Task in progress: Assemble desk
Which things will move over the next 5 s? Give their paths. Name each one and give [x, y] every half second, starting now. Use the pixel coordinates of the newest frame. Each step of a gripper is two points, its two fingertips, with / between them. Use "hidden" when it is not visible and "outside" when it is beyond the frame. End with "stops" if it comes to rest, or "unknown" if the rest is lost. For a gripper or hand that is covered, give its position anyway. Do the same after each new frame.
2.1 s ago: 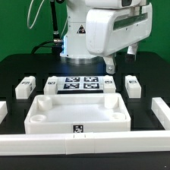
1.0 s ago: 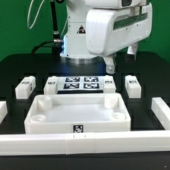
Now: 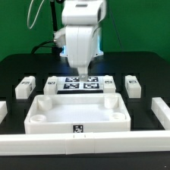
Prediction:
white square tabletop: [78, 114] [78, 114] [78, 114] [78, 114] [79, 116] [89, 118] [113, 119] stops
gripper: [89, 75]/[96, 66] [79, 85]/[77, 75] [79, 108]/[78, 96] [78, 104]/[78, 100] [78, 102]/[78, 101] [89, 105]/[89, 104] [110, 106]/[110, 105] [109, 108]/[108, 104] [110, 113]/[107, 100] [110, 113]/[107, 100] [121, 97]/[126, 86]

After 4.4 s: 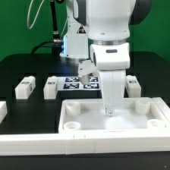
white table leg: [133, 87] [133, 87] [133, 87] [133, 87] [133, 87] [133, 87] [133, 87] [133, 87] [134, 87] [136, 87] [136, 84]
gripper: [110, 113]/[107, 100] [115, 99]/[118, 87] [123, 96]/[135, 86] [129, 83]/[154, 80] [127, 84]/[153, 81] [126, 82]/[152, 80] [127, 81]/[151, 79] [128, 84]/[152, 83] [127, 90]/[150, 89] [134, 90]/[144, 90] [134, 90]/[144, 90]

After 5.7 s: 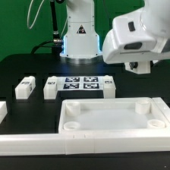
white table leg: [138, 64] [142, 54] [146, 57] [153, 52] [156, 63] [158, 79] [160, 88] [160, 94] [160, 95] stops
gripper: [135, 65]/[147, 64] [139, 55]/[152, 53] [142, 48]/[156, 46] [148, 27]/[164, 25] [148, 30]/[164, 28] [152, 53]/[168, 51] [155, 67]/outside [156, 71]/outside [157, 76]/outside [156, 75]/outside [147, 76]/outside

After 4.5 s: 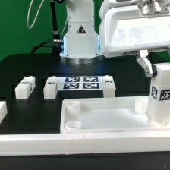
gripper: [156, 75]/outside [147, 76]/outside [146, 76]/outside [147, 74]/outside [145, 84]/outside [149, 83]/outside [153, 81]/outside [152, 83]/[165, 85] [159, 82]/[168, 86] [146, 82]/outside [147, 85]/outside

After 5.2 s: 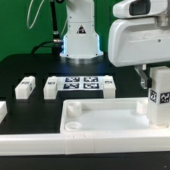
gripper: [151, 87]/outside [155, 86]/outside [153, 86]/[167, 88] [150, 86]/[166, 90] [146, 86]/outside [145, 91]/outside [153, 91]/outside [152, 89]/[168, 90] [149, 89]/[160, 93] [142, 87]/outside [139, 90]/outside

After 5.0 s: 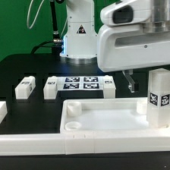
gripper: [139, 90]/outside [146, 92]/outside [152, 90]/[168, 90] [150, 89]/[163, 93] [153, 87]/[165, 94] [153, 83]/outside [151, 88]/outside [157, 89]/outside [155, 88]/outside [155, 87]/[166, 92] [159, 86]/[164, 92]

